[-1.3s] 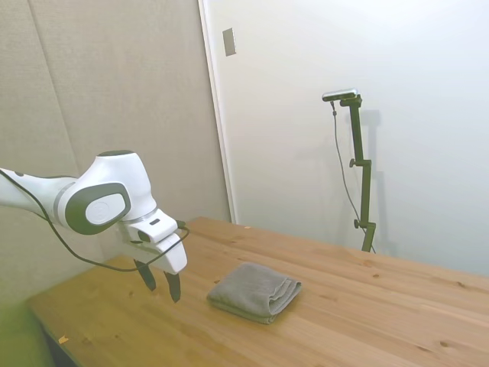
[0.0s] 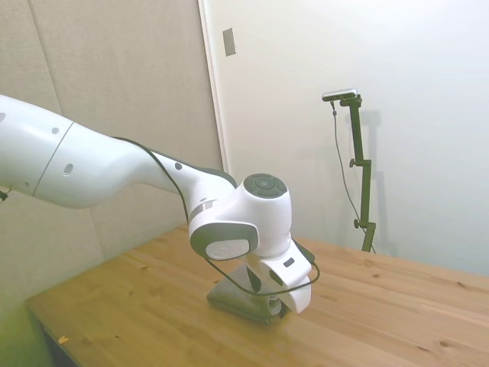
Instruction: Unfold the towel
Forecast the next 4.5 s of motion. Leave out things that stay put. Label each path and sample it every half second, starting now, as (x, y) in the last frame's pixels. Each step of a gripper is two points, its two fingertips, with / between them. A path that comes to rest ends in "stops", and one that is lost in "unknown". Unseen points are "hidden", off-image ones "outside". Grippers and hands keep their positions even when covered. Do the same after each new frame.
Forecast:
gray towel: (254, 292) (254, 292) (253, 291) (252, 290) (250, 286) (249, 283) (233, 275) (226, 281) stops
gripper: (283, 315)/(260, 291) (275, 315)/(252, 291) (273, 315)/(251, 292) (268, 308)/(254, 294) (264, 295)/(260, 291) (246, 252)/(246, 252) (200, 227)/(199, 227) (176, 246)/(176, 246) (172, 246)/(169, 246) (158, 249)/(146, 246)

